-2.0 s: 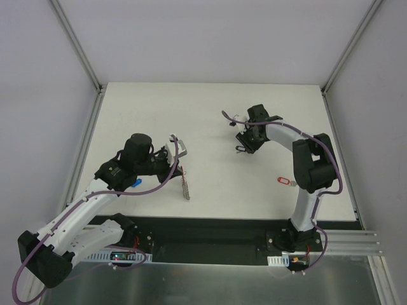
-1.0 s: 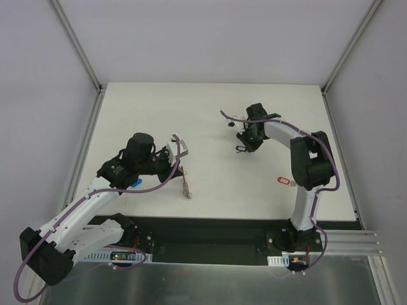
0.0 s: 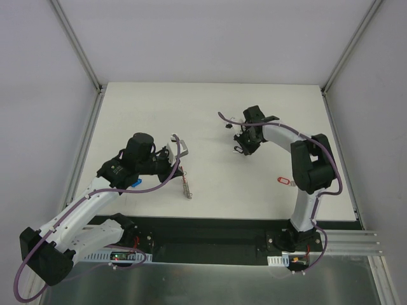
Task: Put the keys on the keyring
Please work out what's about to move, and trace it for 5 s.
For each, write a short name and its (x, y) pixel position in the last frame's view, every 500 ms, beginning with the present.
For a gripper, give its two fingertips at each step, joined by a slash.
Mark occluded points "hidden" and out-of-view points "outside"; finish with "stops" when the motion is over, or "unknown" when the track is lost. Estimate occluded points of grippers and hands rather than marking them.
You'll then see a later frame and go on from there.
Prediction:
metal keyring holder with red handle: (185, 182) (185, 182) (185, 181) (189, 178) (196, 183) (198, 184) stops
key with black-framed tag: (238, 151) (236, 155) (232, 154) (217, 164) (212, 173) (209, 176) (208, 178) stops
robot's left gripper: (185, 172)/(185, 172) (184, 172)/(185, 172) (184, 172)/(184, 172) (188, 167)/(188, 167) (196, 172)/(196, 172) (198, 174)/(198, 175) stops
robot's right gripper: (246, 153)/(246, 153) (238, 158)/(238, 158) (232, 151)/(232, 151) (219, 162)/(219, 162) (212, 171)/(212, 171) (209, 174)/(209, 174) stops

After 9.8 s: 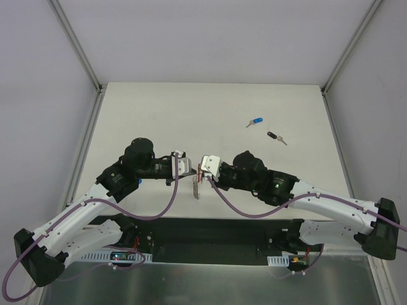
robot's left gripper: (197, 172)/(197, 172) (198, 172)/(198, 173) (198, 173)/(198, 173) (199, 174)/(199, 174) (199, 174)/(199, 174) (200, 173)/(200, 174) (199, 171)/(199, 172) (199, 169)/(199, 170) (197, 166)/(197, 166) (195, 161)/(195, 161) (194, 157)/(197, 162)

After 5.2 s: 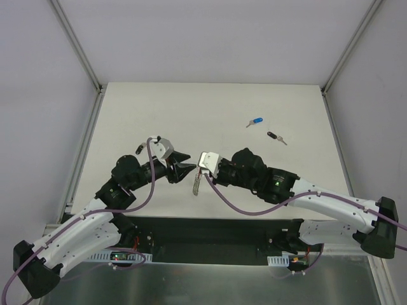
metal keyring holder with red handle: (198, 180) (202, 184) (204, 185) (204, 183) (205, 182) (205, 181) (205, 181) (206, 183) (207, 185) (208, 187) (212, 187)
robot's left gripper: (191, 156)/(196, 164) (195, 156)/(200, 167) (202, 162)/(202, 169) (205, 170)/(205, 172) (206, 170)/(206, 170) (202, 165)/(202, 166) (199, 160)/(201, 167) (199, 161)/(202, 172) (205, 156)/(206, 169) (210, 165)/(208, 174) (212, 168)/(210, 175)
robot's right gripper: (205, 169)/(205, 169) (210, 171)/(210, 171) (210, 173)/(210, 173) (209, 174)/(209, 174) (209, 172)/(209, 172) (208, 171)/(208, 171) (207, 172)/(207, 172) (212, 172)/(212, 172) (213, 177)/(213, 177) stops

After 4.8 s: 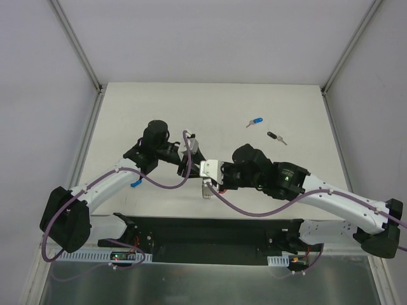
metal keyring holder with red handle: (212, 187) (212, 186) (212, 180) (212, 171) (211, 160) (193, 141) (193, 165) (199, 164) stops
key with black-framed tag: hidden hidden hidden hidden (212, 153) (198, 143) (199, 178) (214, 179) (219, 180) stops
robot's left gripper: (212, 167)/(210, 175) (212, 172)/(212, 173) (210, 166)/(210, 166) (192, 148)/(199, 160) (146, 137)/(170, 145) (130, 149)/(154, 152) stops
robot's right gripper: (212, 176)/(212, 176) (212, 176)/(212, 176) (215, 175)/(215, 175) (218, 169)/(218, 169) (214, 143)/(214, 143) (199, 136)/(199, 136) (203, 177)/(203, 177) (217, 174)/(217, 173) (219, 168)/(229, 160) (210, 168)/(217, 166) (210, 171)/(216, 170)

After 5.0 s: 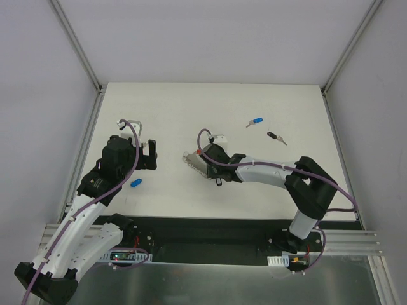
metal keyring holder with red handle: (200, 163) (200, 163) (201, 163) (203, 166) (211, 179) (213, 183) (214, 182) (215, 182) (215, 182) (211, 181) (211, 174)
key with black-framed tag: (219, 180) (219, 180) (220, 180) hidden hidden hidden hidden hidden (221, 174) (212, 173) (212, 169)
robot's left gripper: (132, 149)/(156, 153) (133, 149)/(157, 153) (133, 149)/(157, 154) (149, 151)/(169, 161) (175, 156)/(187, 172) (197, 155)/(202, 170) (209, 163)/(210, 173) (213, 165)/(214, 171) (215, 168)/(215, 169) (212, 167)/(212, 168) (210, 164)/(210, 164)
robot's right gripper: (210, 171)/(215, 170) (211, 173)/(213, 173) (213, 173)/(213, 173) (213, 164)/(213, 164) (212, 163)/(212, 163) (214, 166)/(214, 166) (214, 167)/(214, 167) (213, 168)/(213, 168) (213, 167)/(213, 167) (214, 164)/(216, 157) (216, 165)/(218, 158)

